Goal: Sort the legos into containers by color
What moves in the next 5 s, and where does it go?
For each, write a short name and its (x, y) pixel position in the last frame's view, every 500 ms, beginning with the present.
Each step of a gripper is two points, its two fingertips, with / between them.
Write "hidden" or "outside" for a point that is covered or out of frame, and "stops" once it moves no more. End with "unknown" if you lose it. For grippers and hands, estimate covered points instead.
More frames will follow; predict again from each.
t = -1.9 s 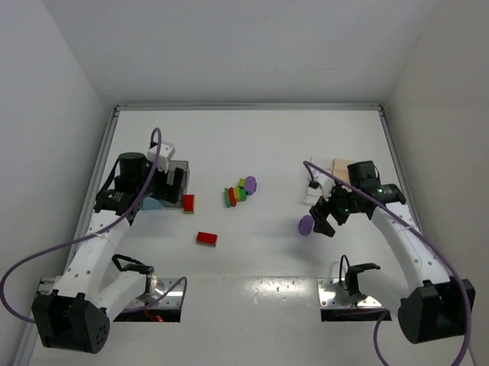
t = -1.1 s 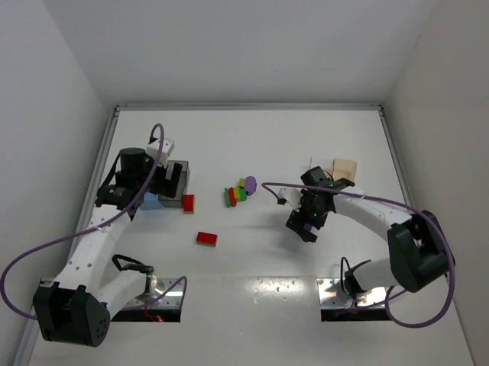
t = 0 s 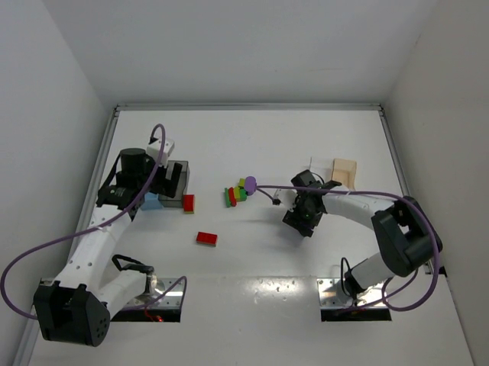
flat purple oval lego: hidden hidden hidden (241, 180) (241, 183) (241, 183) (239, 182) (226, 182) (214, 181) (214, 185) (218, 178)
purple rounded lego: hidden hidden hidden (243, 180) (244, 183) (244, 183) (242, 182) (230, 181) (218, 180) (218, 185) (221, 178)
robot's left gripper: (151, 172)/(177, 182) (179, 182)/(199, 190) (203, 169)/(220, 174) (220, 169)/(232, 170) (225, 170)/(235, 170) (228, 171)/(235, 171) (230, 176)/(236, 176) (227, 176)/(232, 177) (208, 179)/(212, 181) (214, 185)/(214, 187) (218, 177)/(218, 180)
robot's right gripper: (303, 234)/(310, 219) (274, 189)/(283, 172) (253, 191)/(259, 174) (238, 185)/(244, 168) (230, 191)/(235, 173) (229, 188)/(236, 171) (230, 186)/(236, 168) (231, 188)/(238, 168) (255, 193)/(266, 168) (246, 183)/(248, 171) (243, 179)/(239, 171)

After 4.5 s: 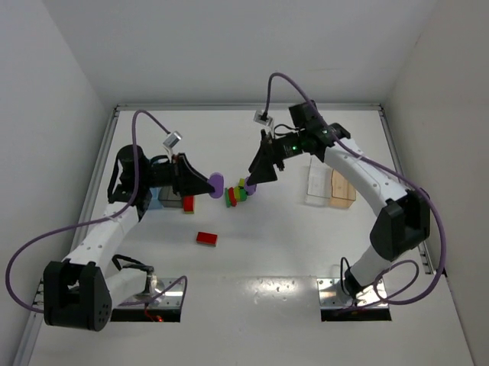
flat purple oval lego: (215, 185) (218, 178) (223, 178) (225, 178) (218, 171) (194, 164) (171, 179) hidden hidden (146, 192) (154, 194)
purple rounded lego: (219, 185) (222, 178) (227, 178) (228, 177) (239, 183) (250, 177) (241, 150) (223, 142) (209, 117) (192, 122) (182, 125)
robot's left gripper: (214, 185)/(214, 187) (218, 177)/(218, 180) (223, 178)/(223, 180) (226, 177)/(225, 179) (227, 176)/(227, 179) (191, 161)/(197, 162) (164, 182)/(173, 182) (156, 183)/(166, 183) (139, 181)/(149, 180) (138, 188)/(148, 187) (137, 187)/(155, 184)
robot's right gripper: (246, 183)/(248, 171) (243, 179)/(239, 171) (232, 179)/(232, 171) (226, 179)/(226, 175) (231, 182)/(231, 178) (251, 182)/(254, 176) (237, 151)/(242, 146) (223, 145)/(228, 140) (205, 115)/(210, 110) (189, 122)/(194, 119) (179, 123)/(184, 122)

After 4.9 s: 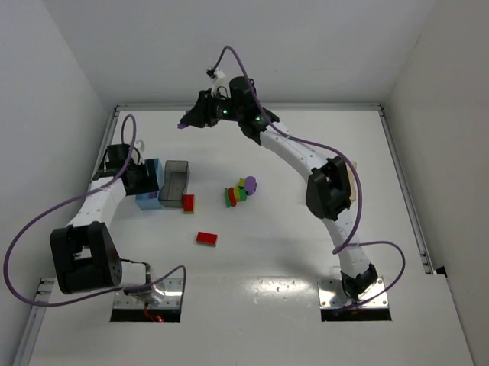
purple rounded lego: (185, 120) (172, 138) (158, 155) (147, 170) (149, 174) (151, 175) (151, 175) (151, 175) (151, 175) (151, 175) hidden
robot's left gripper: (139, 190)/(157, 188) (100, 169)/(124, 161) (88, 177)/(110, 164) (94, 176)/(115, 163) (101, 172)/(122, 162) (126, 167)/(142, 162) (145, 153)/(162, 154) (148, 153)/(165, 154) (148, 154)/(165, 154) (148, 155)/(165, 155) (165, 170)/(178, 169)
robot's right gripper: (181, 121)/(186, 119) (158, 138)/(162, 136) (139, 178)/(144, 174) (141, 171)/(148, 166) (144, 177)/(155, 166) (214, 144)/(230, 122) (257, 195)/(262, 175) (258, 195)/(263, 175) (250, 194)/(255, 175) (248, 194)/(252, 180) (250, 189)/(254, 174)

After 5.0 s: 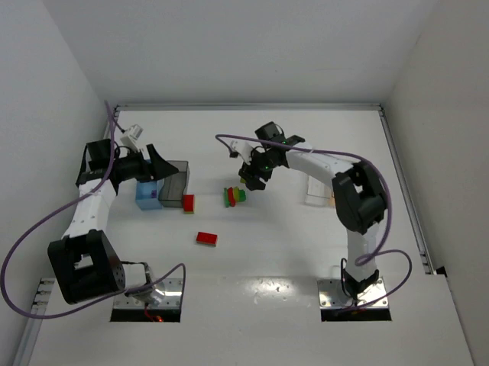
purple oval lego: hidden (219, 172) (213, 177) (213, 180) (216, 180) (167, 189) (152, 188) (148, 185) (146, 188) (145, 193) (144, 194)
small lime lego: (244, 179) (212, 168) (207, 171) (200, 171) (147, 157) (114, 159) (118, 163) (120, 163) (121, 163) (121, 162) (162, 161)
robot's left gripper: (165, 170)/(178, 169) (199, 174)/(206, 174) (206, 170)/(212, 171) (206, 170)/(209, 171) (152, 155)/(157, 155) (104, 161)/(115, 159) (119, 165)/(126, 162) (121, 164)/(127, 162) (121, 163)/(127, 160) (121, 162)/(126, 160) (145, 155)/(151, 155)
robot's right gripper: (250, 189)/(254, 174) (221, 180)/(224, 162) (213, 184)/(215, 166) (213, 185)/(215, 167) (227, 193)/(230, 176) (159, 189)/(164, 174) (149, 192)/(155, 179) (143, 190)/(150, 177) (142, 188)/(150, 175) (138, 188)/(149, 170) (219, 108)/(239, 94)

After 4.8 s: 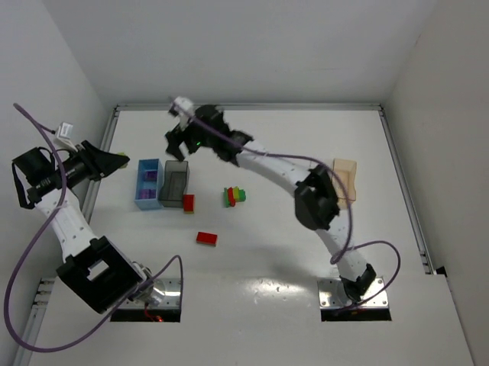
small lime lego: (122, 160) (226, 163) hidden hidden hidden (343, 196) (343, 196) (343, 196) hidden hidden hidden
robot's left gripper: (124, 159)/(129, 157) (226, 159)/(232, 163) (316, 169)/(321, 176) (342, 185)/(347, 191) (347, 177)/(354, 183) (344, 170)/(355, 181) (279, 100)/(296, 105) (192, 103)/(207, 105) (158, 124)/(172, 126) (146, 134)/(160, 134) (141, 140)/(154, 140)
robot's right gripper: (167, 150)/(182, 133) (303, 114)/(329, 103) (362, 170)/(392, 169) (370, 167)/(398, 174) (365, 164)/(393, 172) (363, 165)/(388, 174) (329, 164)/(351, 161) (272, 184)/(276, 164) (260, 197)/(256, 176) (245, 202)/(241, 182) (242, 202)/(239, 189)

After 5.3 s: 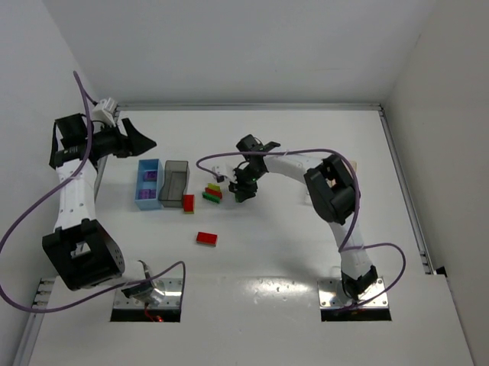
small green lego: (240, 197) hidden hidden hidden (319, 183) stops
robot's left gripper: (142, 143)/(155, 142) (175, 161)/(186, 162) (173, 157)/(186, 159) (173, 158)/(186, 160) (174, 158)/(187, 160) (163, 155)/(177, 154) (126, 152)/(144, 146) (120, 157)/(137, 150) (119, 160)/(136, 153) (120, 163)/(136, 156) (122, 165)/(137, 157)
robot's right gripper: (240, 201)/(238, 194) (249, 191)/(249, 183) (309, 157)/(314, 150) (318, 171)/(323, 165) (316, 183)/(324, 169) (253, 195)/(255, 177) (213, 233)/(216, 218) (206, 243)/(209, 228) (203, 243)/(207, 229) (206, 245)/(209, 231) (207, 242)/(208, 235)

